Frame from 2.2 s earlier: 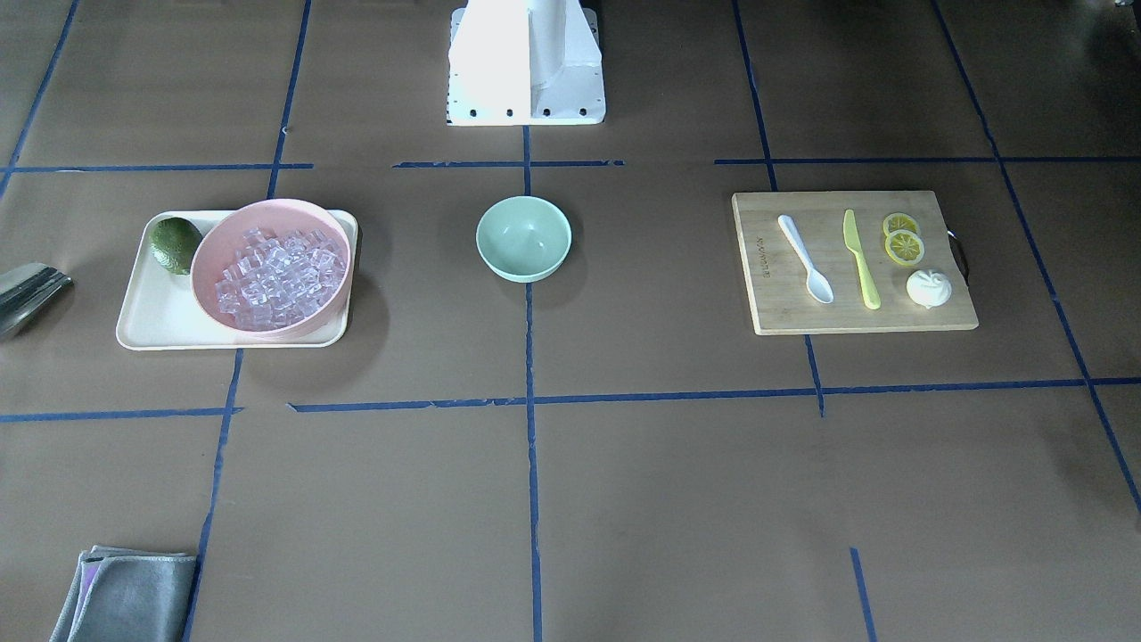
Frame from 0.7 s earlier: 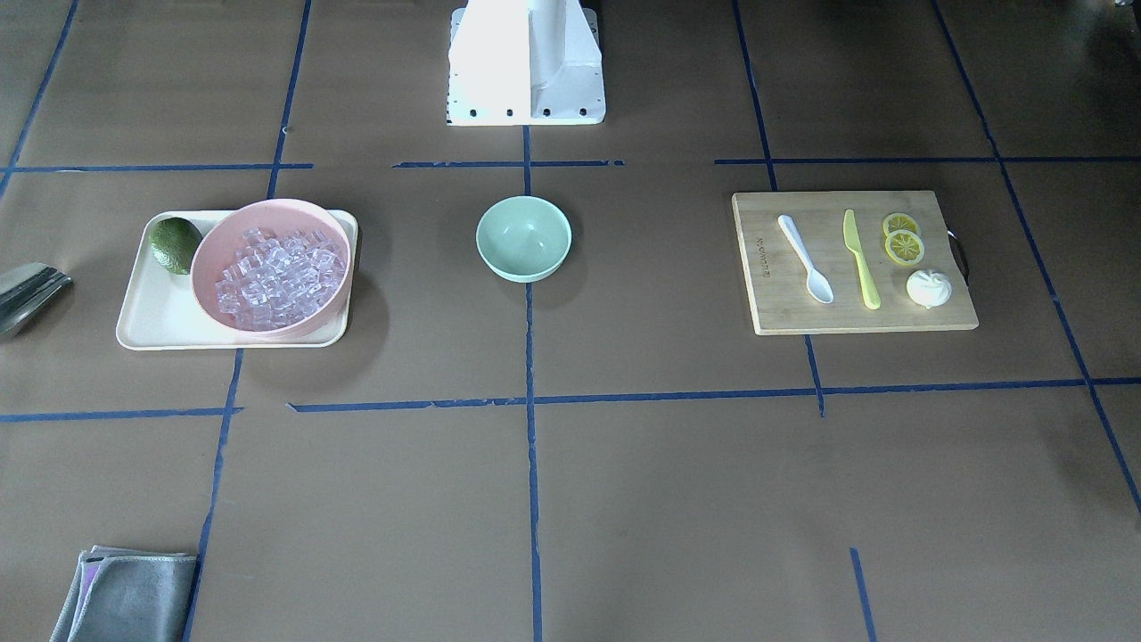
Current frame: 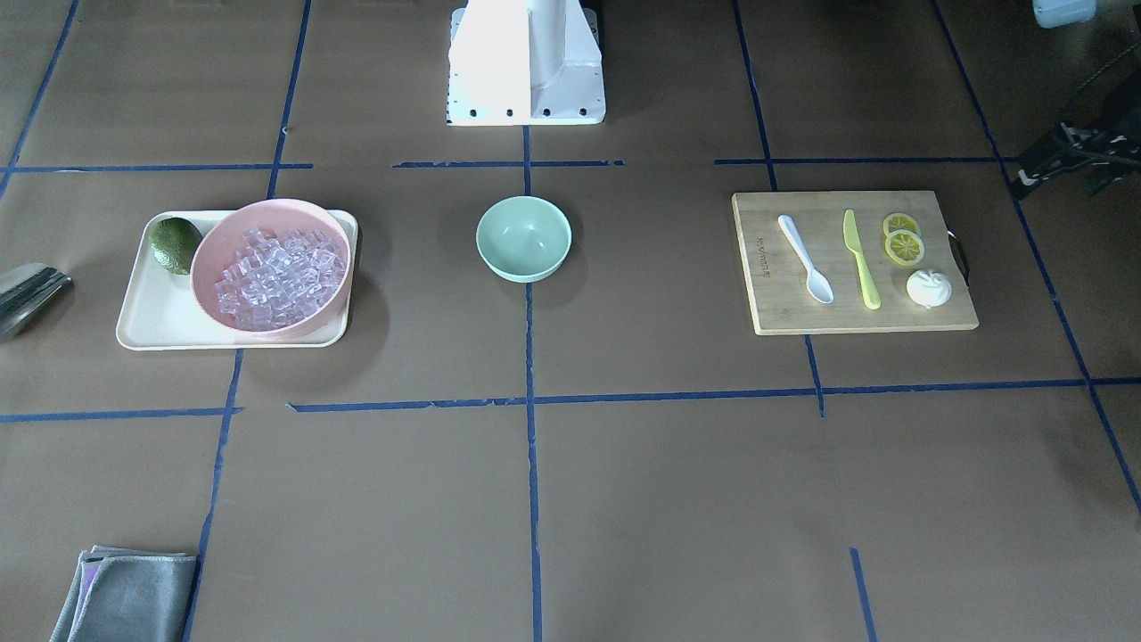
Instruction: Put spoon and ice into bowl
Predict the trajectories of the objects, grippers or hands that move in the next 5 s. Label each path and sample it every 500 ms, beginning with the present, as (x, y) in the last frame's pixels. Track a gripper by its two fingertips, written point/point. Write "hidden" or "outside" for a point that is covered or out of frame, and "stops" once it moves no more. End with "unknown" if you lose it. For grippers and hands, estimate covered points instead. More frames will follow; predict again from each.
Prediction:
white plastic spoon: (808, 262) (808, 262) (808, 262) (808, 262) (809, 263) (811, 263) (813, 264) (779, 250) (739, 234) (669, 221) (579, 210)
robot's left gripper: (1083, 188)/(1019, 192) (937, 210)/(878, 220) (869, 234)/(815, 246) (838, 246)/(787, 258) (830, 250)/(786, 261) (821, 254)/(792, 261) (811, 256)/(800, 259) (808, 251)/(799, 253) (765, 227)/(756, 229) (630, 182)/(620, 184) (544, 175)/(534, 176)

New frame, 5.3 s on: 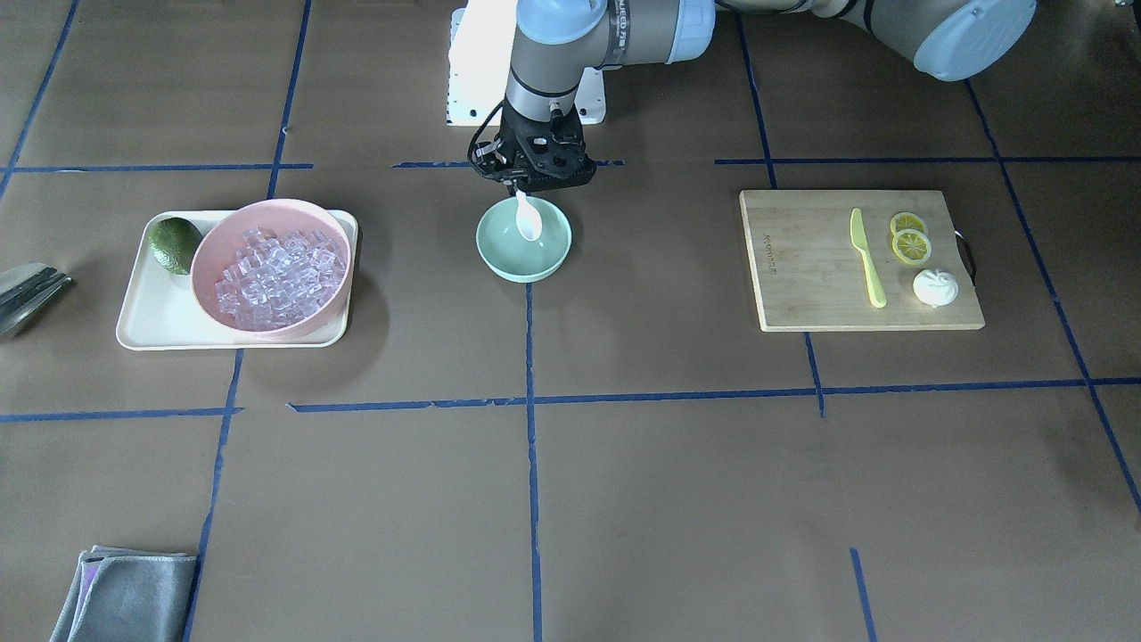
white plastic spoon: (524, 203) (523, 217) (522, 230) stops
robot's left gripper: (523, 188)/(513, 189) (522, 199)/(510, 201) (543, 197)/(499, 205) (614, 178)/(548, 188) (736, 159)/(664, 165) (839, 153)/(759, 157) (903, 148)/(820, 151) (908, 146)/(825, 149) stops
robot's right gripper: outside outside (21, 211)/outside (147, 231)/(77, 236) (241, 244)/(176, 241) (290, 248)/(231, 237) (301, 262)/(242, 249) (302, 272)/(248, 258) (303, 269)/(250, 256) (306, 266)/(253, 253) (306, 263)/(258, 251)

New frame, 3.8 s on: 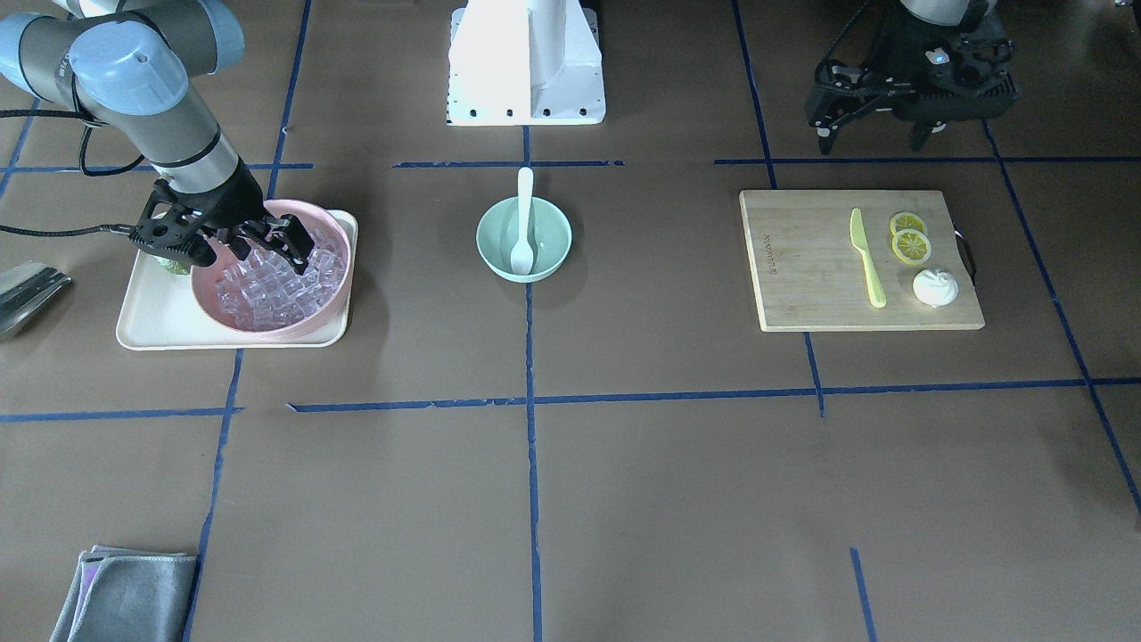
clear ice cube: (283, 260) (282, 260) (281, 259) (283, 255) (297, 235) (358, 225) (462, 223) (494, 236) (513, 252) (526, 262) (526, 262)
robot's left gripper: (909, 144)/(826, 148) (911, 144)/(828, 148) (911, 144)/(828, 148) (910, 142)/(827, 145) (909, 140)/(827, 143) (947, 140)/(863, 144) (1052, 141)/(962, 139) outside/(1060, 132) outside/(1139, 126) outside outside
robot's right gripper: (302, 270)/(250, 257) (304, 268)/(251, 255) (307, 264)/(257, 252) (293, 259)/(271, 253) (285, 236)/(269, 232) (387, 218)/(370, 215) (480, 216)/(462, 215) (524, 224)/(507, 223) (534, 219)/(509, 218) (546, 208)/(483, 207) (445, 220)/(369, 222)

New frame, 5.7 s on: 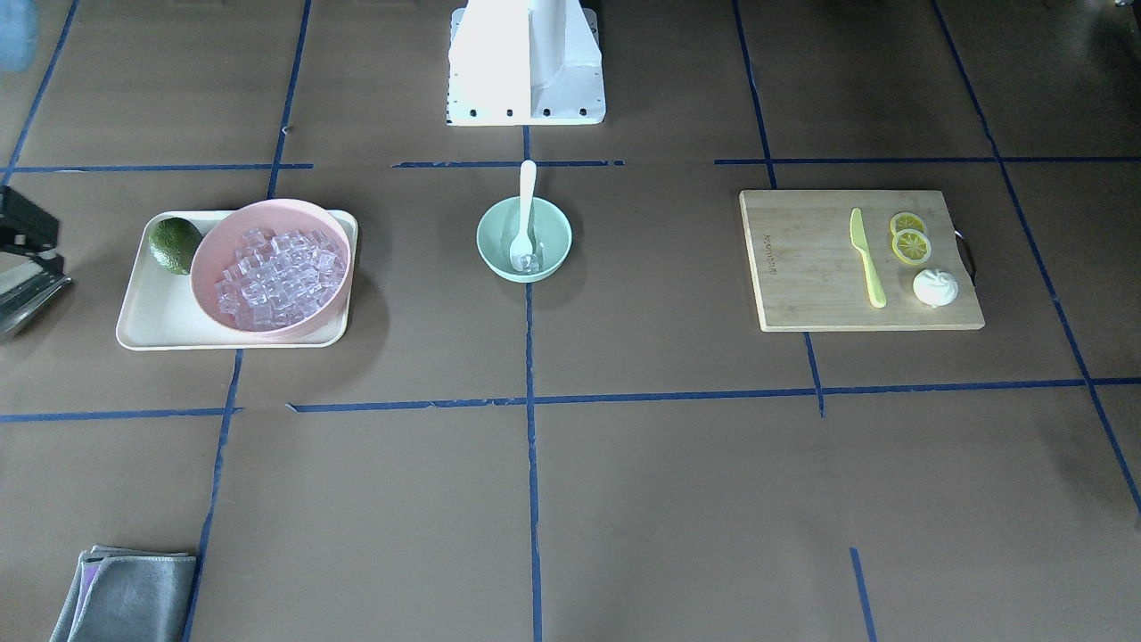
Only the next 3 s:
robot's right gripper: (60, 269)/outside outside outside outside stops

